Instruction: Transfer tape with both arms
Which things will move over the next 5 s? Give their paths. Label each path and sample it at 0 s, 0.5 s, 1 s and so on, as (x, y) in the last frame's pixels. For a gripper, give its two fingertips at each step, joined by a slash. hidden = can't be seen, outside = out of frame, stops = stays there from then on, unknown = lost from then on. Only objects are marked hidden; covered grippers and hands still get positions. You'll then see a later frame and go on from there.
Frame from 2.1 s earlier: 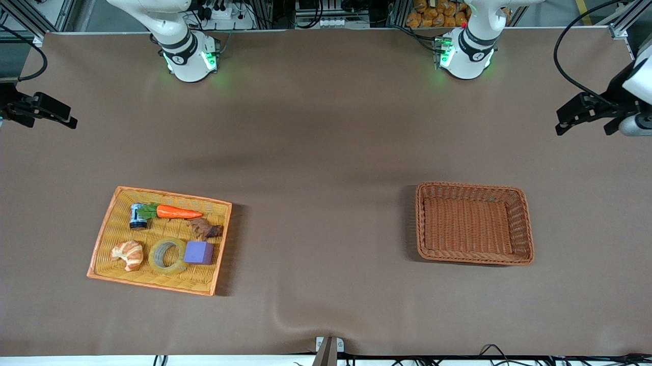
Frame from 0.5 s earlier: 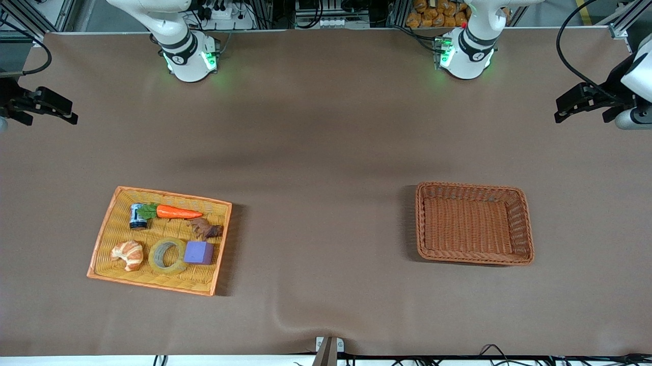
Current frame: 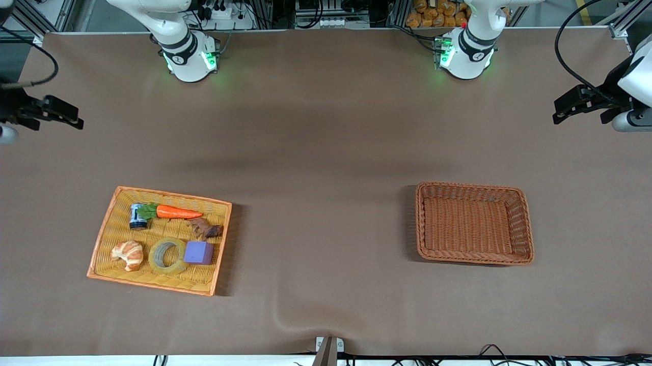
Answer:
robot's left gripper: (556, 121)/(600, 120) (556, 121)/(600, 120) (557, 121)/(601, 119) (556, 121)/(600, 120) (555, 121)/(599, 120) (553, 120)/(597, 120) (553, 121)/(596, 121) (549, 132)/(592, 131) (548, 134)/(590, 133) stops
robot's right gripper: (43, 128)/(83, 127) (80, 172)/(114, 171) (110, 205)/(140, 204) (130, 234)/(159, 229) (139, 243)/(166, 232) (137, 250)/(162, 233) (133, 245)/(158, 228) (103, 226)/(127, 211) (78, 224)/(108, 224) (122, 236)/(149, 246) (133, 243)/(157, 256)

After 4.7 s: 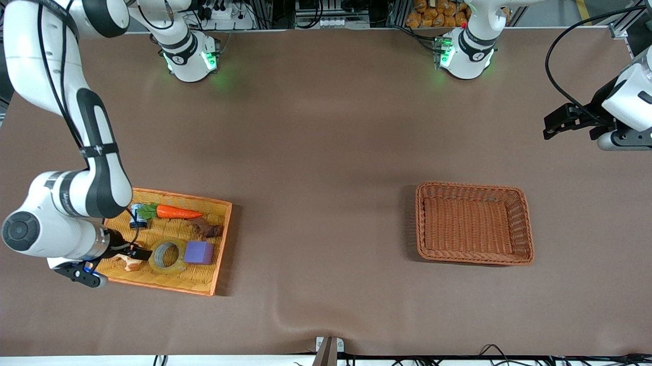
yellow tape roll: (169, 255) (169, 255) (169, 255) (166, 255) (152, 247) (180, 229) (257, 213) (320, 209) (340, 211) stops
robot's left gripper: (546, 136)/(589, 136) (544, 136)/(587, 136) (510, 147)/(552, 149) (443, 166)/(480, 166) (421, 168)/(457, 166) (422, 170)/(458, 167) (412, 168)/(447, 160) (385, 164)/(418, 154) (373, 168)/(404, 158) (360, 173)/(390, 164) (342, 194)/(371, 186)
robot's right gripper: (126, 243)/(152, 253) (140, 242)/(163, 256) (149, 239)/(170, 251) (155, 244)/(161, 247) (139, 242)/(145, 245) (151, 218)/(158, 221) (245, 199)/(252, 202) (318, 198)/(323, 201) (328, 198)/(338, 206) (293, 202)/(314, 220) (214, 201)/(243, 212)

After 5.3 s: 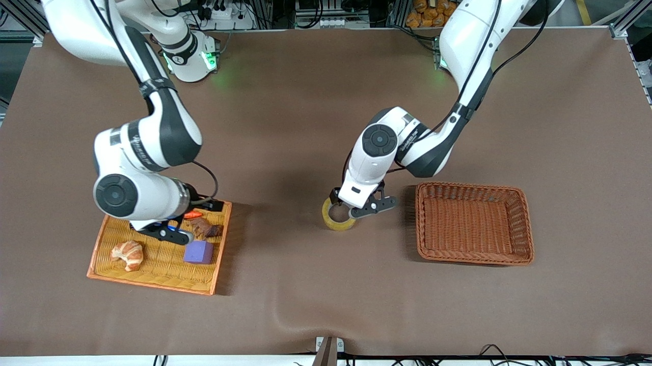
yellow tape roll: (340, 211) (340, 211) (340, 211) (362, 220) (402, 237) (450, 244) (483, 234) (479, 230) stops
robot's left gripper: (339, 202)/(366, 195) (343, 207)/(369, 200) (341, 210)/(366, 203) (350, 211)/(358, 210) (390, 237)/(397, 236) (479, 240)/(485, 237) (498, 230)/(503, 227) (493, 227)/(501, 223) (514, 229)/(543, 218) (536, 185)/(574, 169) (528, 160)/(569, 146)
robot's right gripper: (188, 194)/(219, 201) (145, 179)/(180, 177) (84, 158)/(124, 153) (57, 144)/(98, 140) (51, 142)/(93, 138) (49, 140)/(91, 137) (47, 138)/(89, 135) stops

